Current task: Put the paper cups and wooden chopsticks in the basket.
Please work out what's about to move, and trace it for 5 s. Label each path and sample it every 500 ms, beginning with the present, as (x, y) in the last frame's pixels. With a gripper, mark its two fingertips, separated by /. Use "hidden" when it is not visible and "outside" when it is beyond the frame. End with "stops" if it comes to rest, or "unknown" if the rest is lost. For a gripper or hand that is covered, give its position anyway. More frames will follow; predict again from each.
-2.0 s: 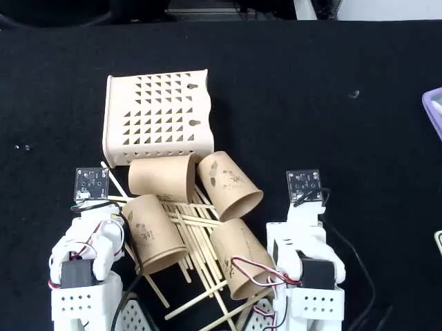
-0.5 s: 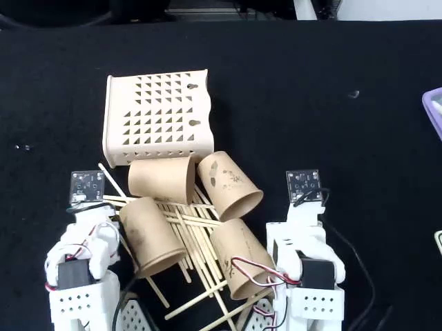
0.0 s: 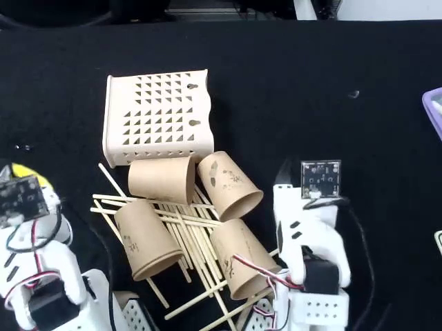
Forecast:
beige plastic basket: (158, 117) (158, 117) (158, 117) (155, 116) (131, 103) (99, 86) (94, 88) (113, 88) (158, 87) (166, 83) (157, 82)
left gripper: (6, 165)/(14, 164) (52, 140)/(85, 133) (83, 123)/(114, 118) (83, 115)/(112, 109) (65, 125)/(90, 116) (41, 129)/(60, 120) (46, 97)/(61, 88) (91, 82)/(106, 74) (130, 92)/(142, 91) (137, 89)/(147, 90) (128, 85)/(137, 84)
right gripper: (288, 159)/(304, 163) (309, 131)/(350, 125) (256, 97)/(295, 99) (251, 121)/(284, 118) stops

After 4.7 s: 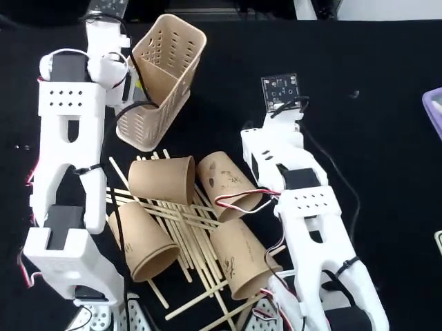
beige plastic basket: (159, 81) (156, 82) (154, 83) (154, 88) (157, 98) (160, 108) (162, 114) stops
brown paper cup: (227, 186) (227, 186) (228, 186) (228, 187) (227, 187) (226, 188) (224, 190) (220, 192) (217, 194) (223, 192) (233, 188)
brown paper cup: (244, 259) (244, 259) (244, 259) (244, 259) (244, 259) (245, 259) (245, 259) (246, 257) (247, 256) (250, 253) (254, 248)
left gripper: (131, 84)/(141, 84) (126, 86)/(134, 84) (121, 87)/(128, 84) (115, 86)/(124, 82) (108, 81)/(122, 77) (101, 76)/(120, 73) (95, 90)/(115, 87) (90, 134)/(105, 130) (86, 177)/(95, 172) (84, 194)/(91, 189) (84, 194)/(90, 189)
right gripper: (250, 123)/(283, 119) (250, 123)/(283, 119) (250, 123)/(283, 119) (250, 123)/(283, 119) (250, 123)/(283, 119) (250, 123)/(283, 119) (247, 136)/(278, 130) (239, 169)/(265, 156) (232, 201)/(252, 183) (236, 211)/(253, 191) (247, 203)/(260, 189)

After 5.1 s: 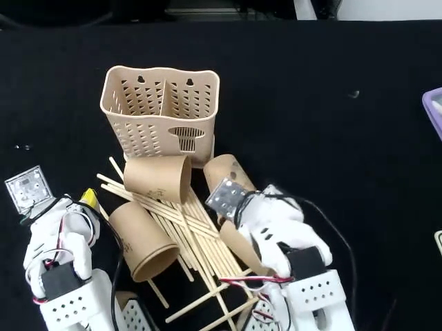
brown paper cup: (233, 188) (231, 188) (246, 190) (224, 143) (193, 83) (187, 87) (187, 103) stops
brown paper cup: (256, 247) (265, 242) (271, 236) (275, 229) (280, 221) (280, 220) (280, 220) (278, 220) (268, 221) (258, 223) (250, 225)
wooden chopstick: (226, 285) (227, 291) (234, 293) (235, 293) (234, 292) (234, 292) (234, 292) (234, 292) (235, 291) stops
right gripper: (249, 201)/(259, 189) (252, 193)/(258, 188) (262, 193)/(269, 189) (243, 137)/(251, 133) (218, 67)/(227, 64) (209, 69)/(221, 64) (218, 91)/(234, 84) (267, 129)/(294, 111) (270, 171)/(295, 151) (273, 213)/(296, 190) (272, 239)/(293, 214)

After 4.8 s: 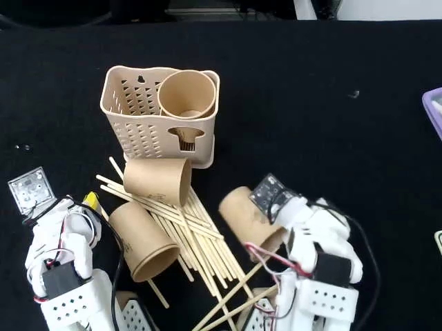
brown paper cup: (252, 223) (247, 228) (243, 233) (239, 237) (240, 238) (240, 239) (240, 239) (241, 238) (242, 236) (248, 233) (258, 225)
right gripper: (275, 239)/(297, 214) (267, 240)/(287, 215) (259, 242)/(276, 217) (252, 244)/(266, 219) (250, 251)/(259, 225) (249, 253)/(257, 227) (249, 254)/(257, 227) (253, 249)/(262, 228) (256, 243)/(265, 231) (262, 231)/(269, 224) (271, 215)/(277, 209)

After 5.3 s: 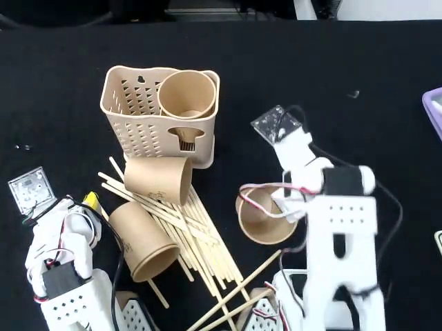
brown paper cup: (267, 214) (262, 202) (259, 195) (265, 192) (243, 157) (214, 114) (189, 74) (186, 89) (185, 96) (186, 98) (186, 100)
right gripper: (280, 201)/(286, 196) (277, 191)/(283, 186) (275, 186)/(281, 180) (279, 180)/(285, 175) (259, 143)/(266, 138) (233, 97)/(241, 93) (211, 53)/(219, 50) (200, 70)/(213, 64) (191, 102)/(205, 92) (182, 143)/(197, 128) (173, 185)/(188, 164)

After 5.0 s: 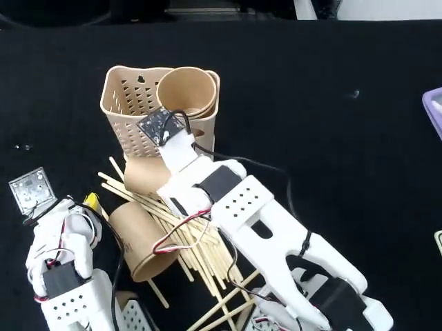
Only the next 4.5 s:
brown paper cup: (159, 178) (174, 171) (189, 163) (270, 186) (278, 183) (287, 166) (269, 109) (209, 59) (195, 78) (188, 94)
right gripper: (173, 185)/(188, 164) (193, 169)/(204, 155) (213, 153)/(219, 145) (287, 174)/(293, 168) (284, 181)/(290, 174) (282, 173)/(289, 167) (259, 128)/(264, 127) (199, 79)/(200, 86) (187, 89)/(186, 97) (185, 88)/(176, 114)

